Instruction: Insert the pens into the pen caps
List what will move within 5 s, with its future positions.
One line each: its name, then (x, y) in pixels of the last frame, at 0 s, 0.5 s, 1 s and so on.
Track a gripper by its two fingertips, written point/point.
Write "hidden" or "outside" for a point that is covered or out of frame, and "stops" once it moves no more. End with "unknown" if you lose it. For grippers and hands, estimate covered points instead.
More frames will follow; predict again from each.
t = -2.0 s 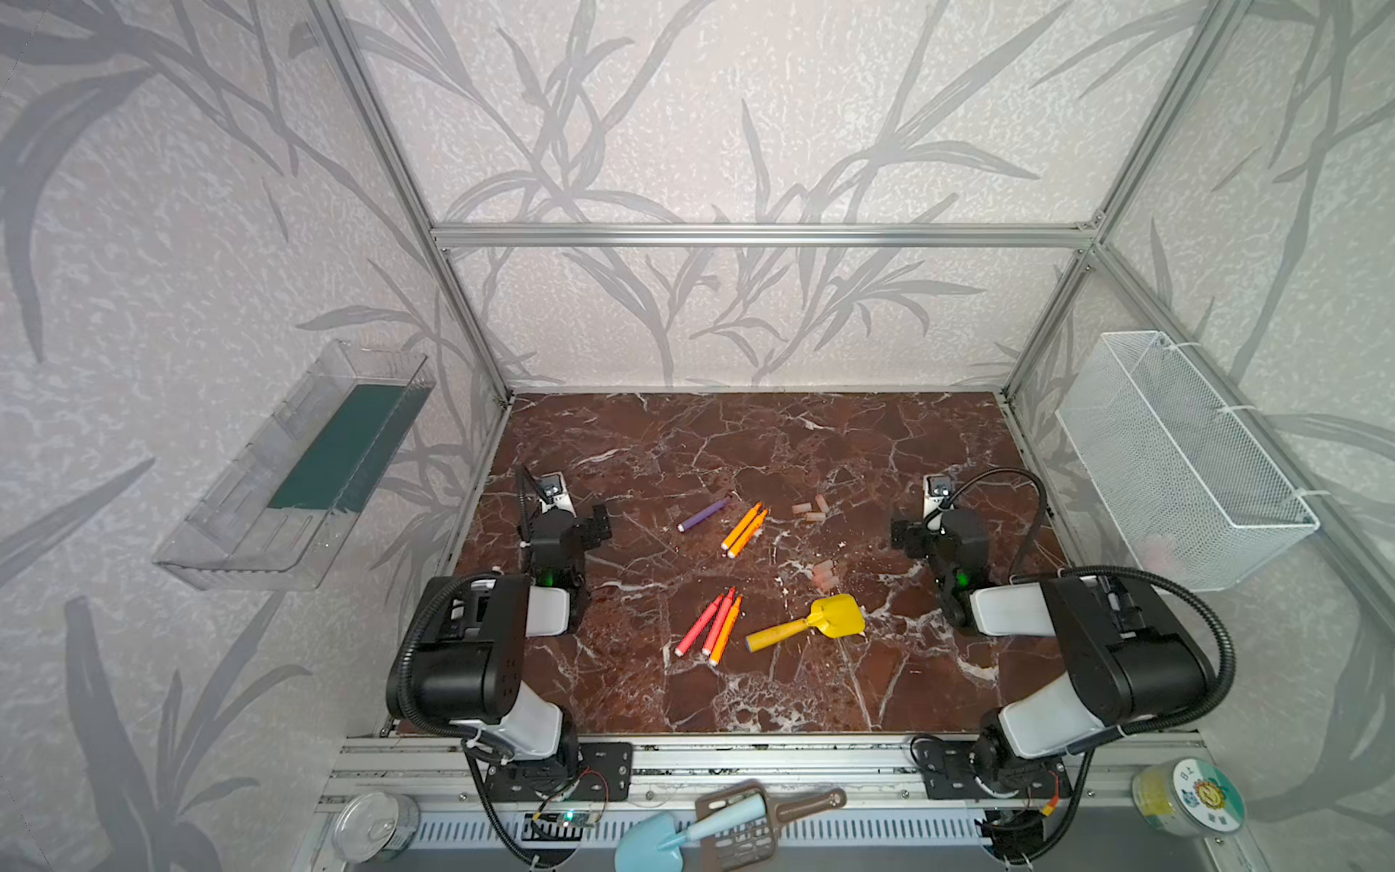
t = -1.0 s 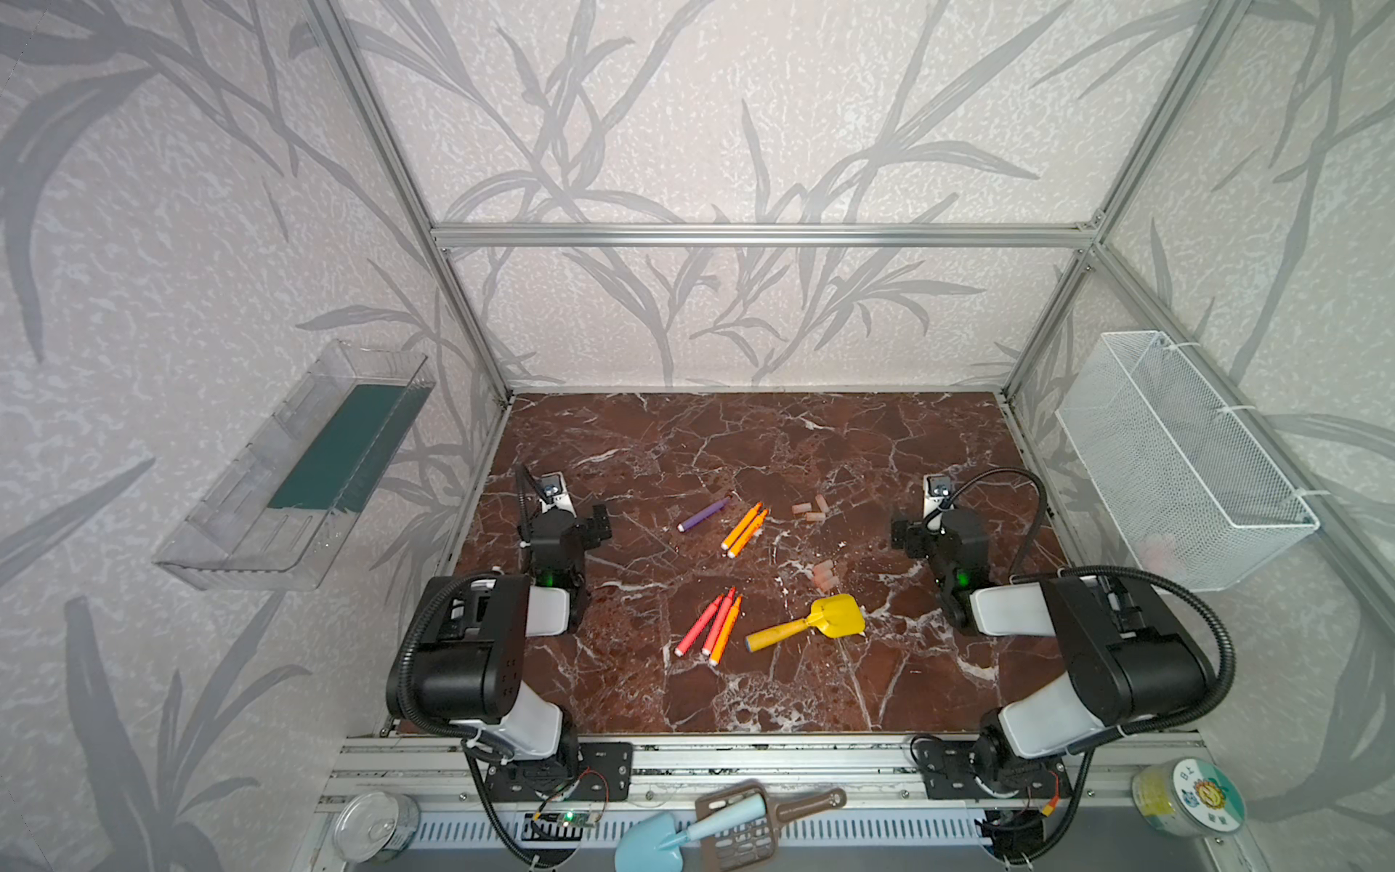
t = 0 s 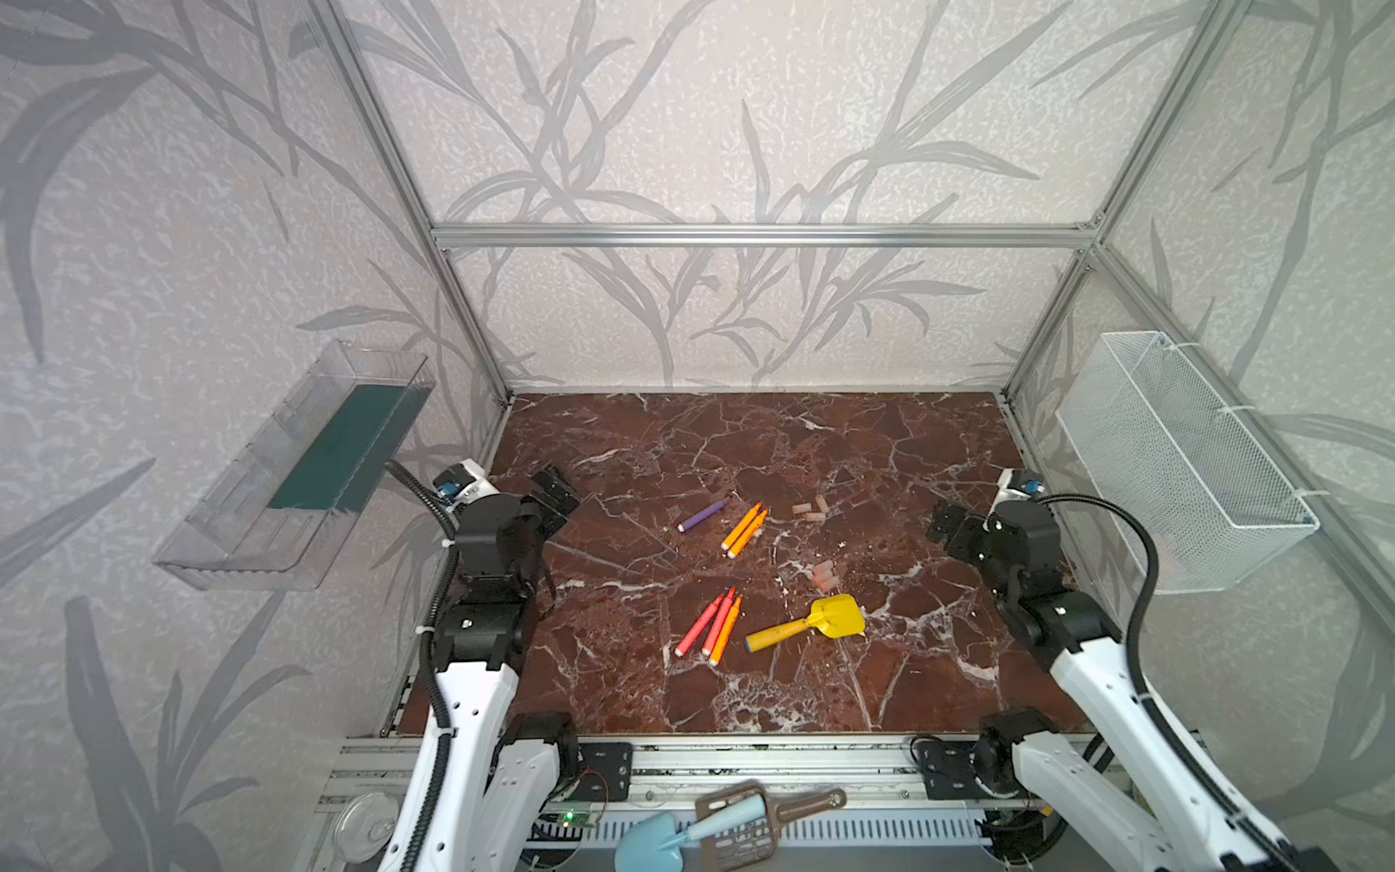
robot's left gripper: (511, 504)/(557, 465) (554, 503)/(592, 474) (638, 547)/(675, 540) (697, 548)/(734, 557) (713, 554)/(747, 566) (720, 559)/(754, 572) (731, 544)/(761, 556) (734, 544)/(761, 556) (739, 549)/(762, 559) stops
robot's right gripper: (938, 503)/(995, 525) (923, 511)/(969, 531) (904, 548)/(940, 562) (877, 557)/(908, 567) stops

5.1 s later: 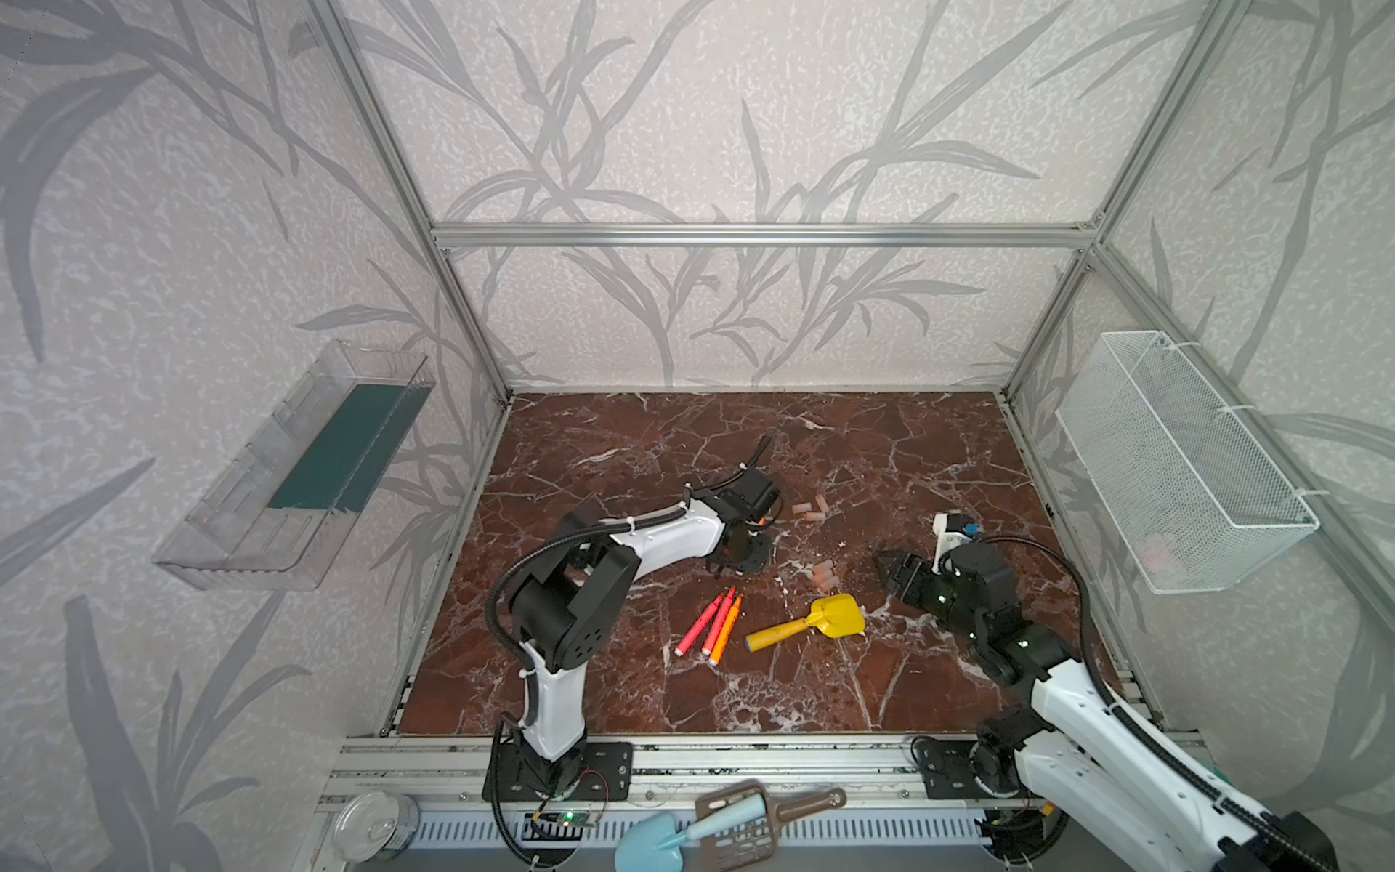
orange pen: hidden (761, 524) (765, 528) (767, 537) (767, 538) (767, 538) (763, 541) (758, 541) (713, 530) stops
robot's left gripper: (745, 558)/(751, 560) (751, 547)/(757, 549) (761, 548)/(767, 551) (763, 553)/(769, 555) (764, 554)/(770, 557) (762, 554)/(771, 558) (759, 553)/(774, 560) (761, 554)/(767, 557) (715, 537)/(722, 539) stops
robot's right gripper: (873, 555)/(903, 568) (811, 525)/(835, 535) (782, 512)/(803, 524) (770, 501)/(787, 513) (765, 510)/(773, 517) (763, 513)/(767, 517) (752, 523)/(757, 526) (747, 521)/(759, 532) (799, 521)/(828, 536) (839, 559)/(869, 569) (822, 566)/(846, 573)

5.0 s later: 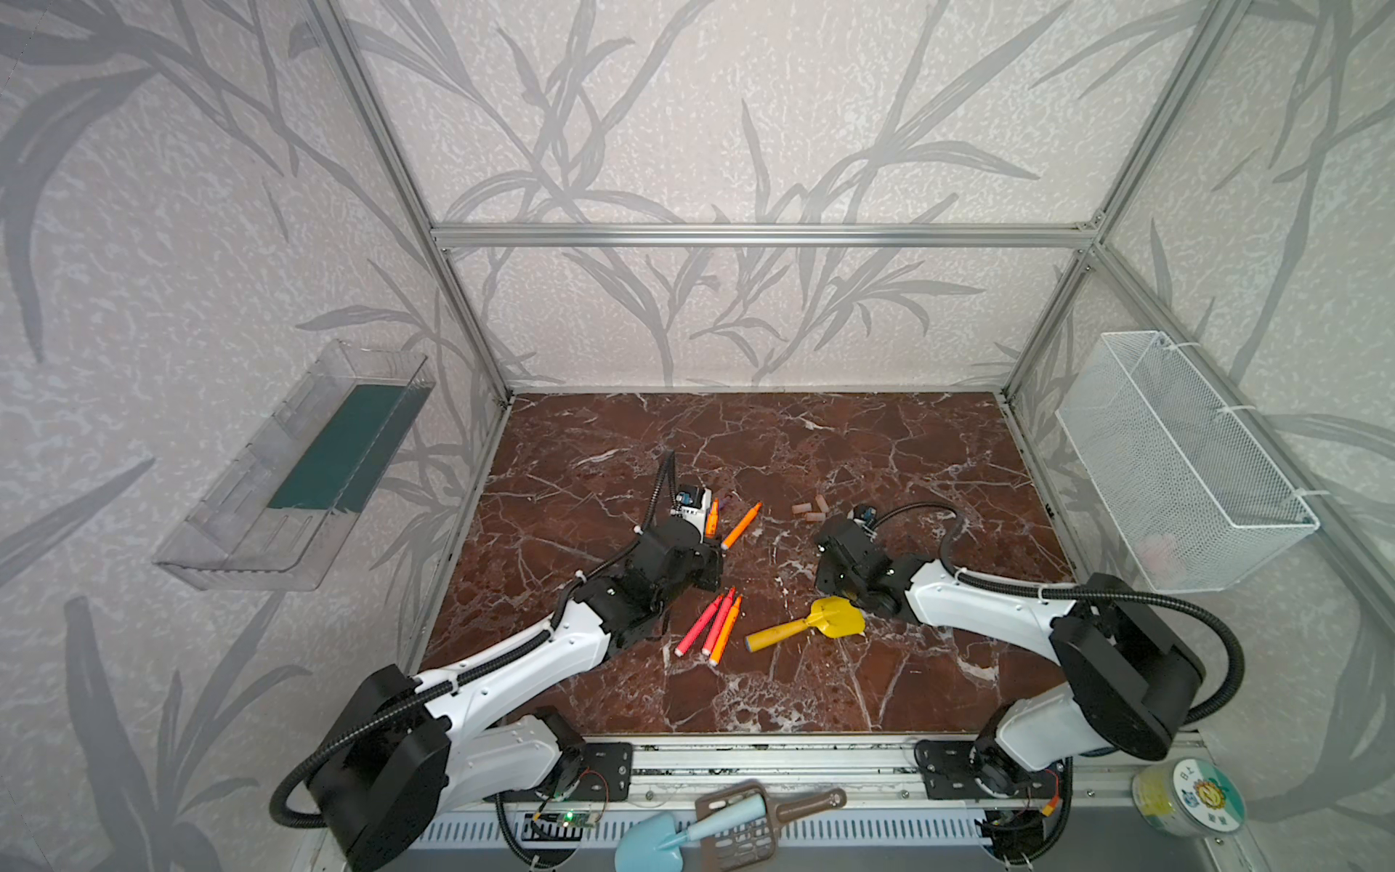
orange pen: (711, 528) (711, 528) (711, 528) (711, 529) (711, 530) (711, 530) (711, 530) (711, 530) (721, 533) (731, 537) (743, 543)
robot's left gripper: (712, 537)/(720, 539) (713, 538)/(721, 540) (714, 538)/(721, 540) (714, 538)/(721, 540) (714, 539)/(722, 541) (714, 539)/(722, 541) (714, 539)/(722, 541) (714, 539)/(722, 541) (718, 541)/(725, 543) (736, 545)/(743, 547) (750, 551)/(756, 554)
robot's right gripper: (822, 566)/(846, 573) (830, 574)/(847, 579) (830, 579)/(845, 583) (838, 573)/(849, 577) (850, 567)/(863, 570) (845, 567)/(860, 571) (850, 578)/(866, 582) (851, 577)/(861, 581) (854, 569)/(863, 572) (825, 514)/(833, 516) (796, 486)/(802, 486)

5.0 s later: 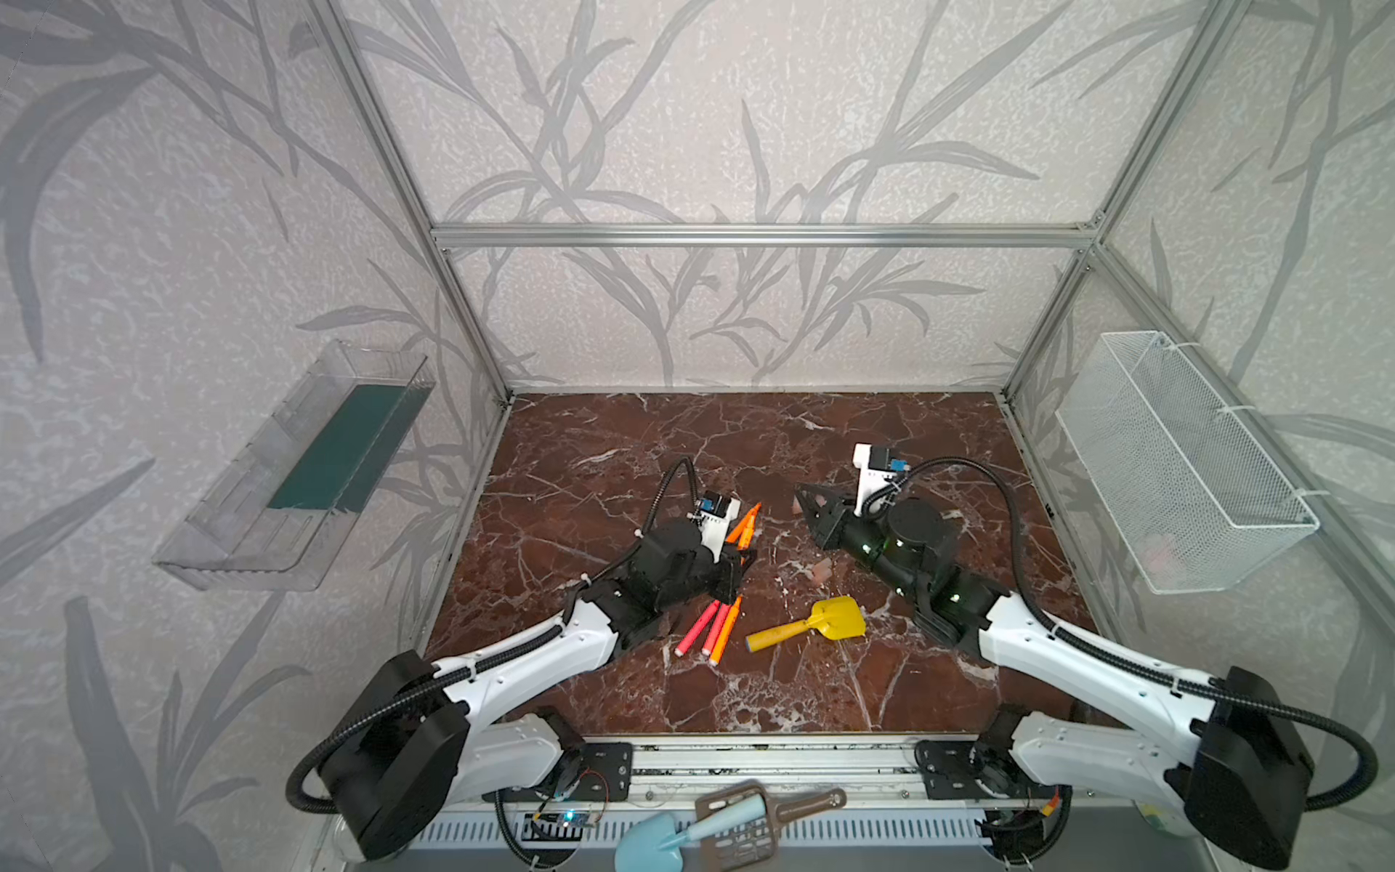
translucent pink pen cap: (796, 493) (769, 501) (765, 497) (765, 504) (765, 501) (764, 501) (759, 509) stops
robot's right gripper: (796, 486)/(802, 486) (769, 495)/(774, 496) (765, 491)/(770, 492) (764, 493)/(769, 494) (764, 497)/(769, 499) (765, 489)/(770, 491) (757, 496)/(762, 498) (754, 519)/(759, 520) (750, 535)/(764, 537) (778, 505)/(808, 511) (751, 497)/(773, 502)

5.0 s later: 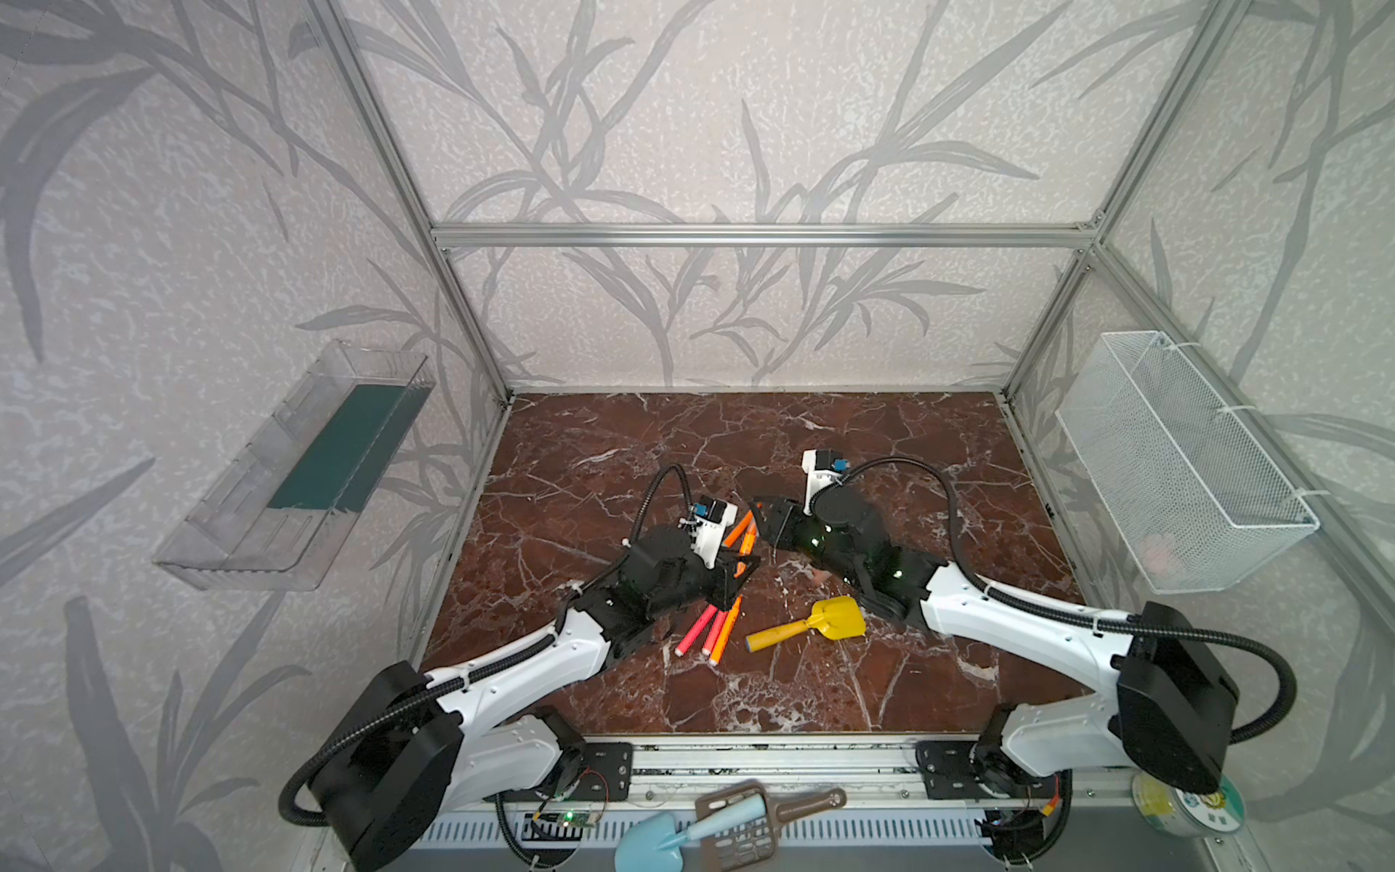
orange pen: (743, 552) (743, 552) (743, 553) (742, 552) (737, 546) (732, 543) (732, 558) (687, 454) (658, 501) (641, 530) (641, 530)
translucent pink pen cap: (756, 514) (754, 519) (754, 522) (754, 524) (750, 519) (747, 517) (745, 534) (687, 430) hidden hidden hidden
robot's left gripper: (754, 558)/(760, 561) (754, 559)/(760, 562) (749, 570)/(755, 572) (745, 556)/(751, 560) (752, 557)/(757, 561) (732, 547)/(738, 551) (734, 563)/(740, 567) (694, 466)/(701, 468) (666, 493)/(673, 493) (642, 527)/(649, 526) (636, 526)/(646, 524)
robot's right gripper: (751, 497)/(773, 502) (746, 506)/(754, 507) (746, 523)/(753, 525) (751, 516)/(757, 518) (757, 517)/(763, 519) (742, 512)/(748, 515) (742, 529)/(748, 530) (717, 616)/(719, 615) (745, 560)/(769, 561) (774, 549)/(809, 551) (785, 541)/(820, 545)

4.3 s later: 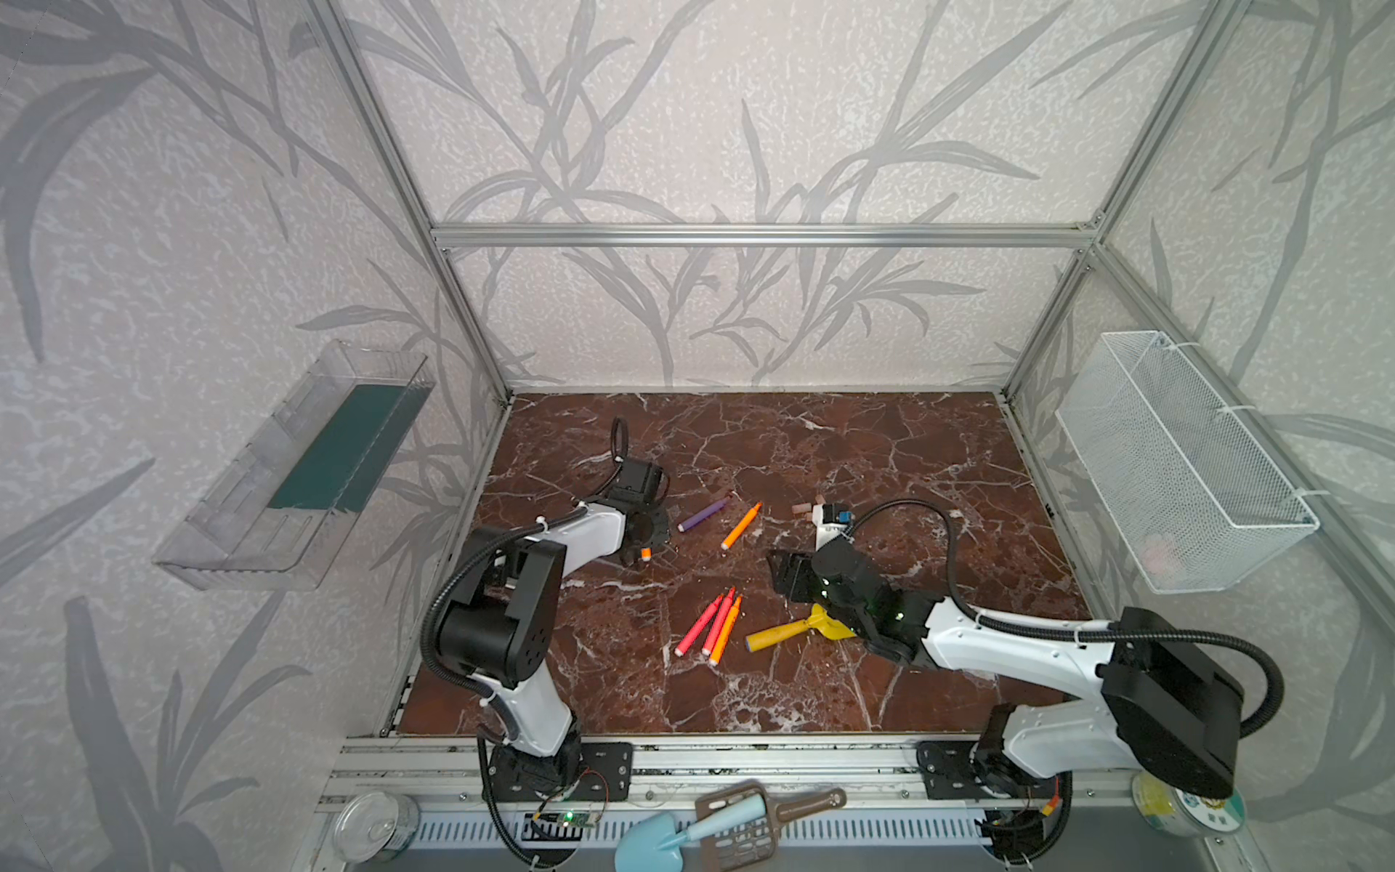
orange pen: (741, 525) (741, 525) (741, 525) (741, 525) (741, 525) (741, 525) (741, 525) hidden hidden (785, 525) (787, 528)
robot's left gripper: (644, 532)/(651, 530) (640, 526)/(647, 524) (634, 527)/(648, 523) (613, 504)/(643, 497) (640, 511)/(672, 510) (708, 521)/(736, 527) (722, 533)/(745, 541) (730, 533)/(747, 540) (736, 534)/(743, 537) (768, 538)/(774, 541) (790, 547)/(795, 551)
robot's right gripper: (768, 554)/(801, 556) (782, 543)/(817, 547) (792, 540)/(827, 545) (823, 526)/(861, 534) (872, 494)/(910, 510) (841, 491)/(881, 504) (834, 492)/(873, 504) (834, 492)/(873, 504) (837, 496)/(874, 511) (806, 508)/(833, 522) (797, 504)/(815, 516)

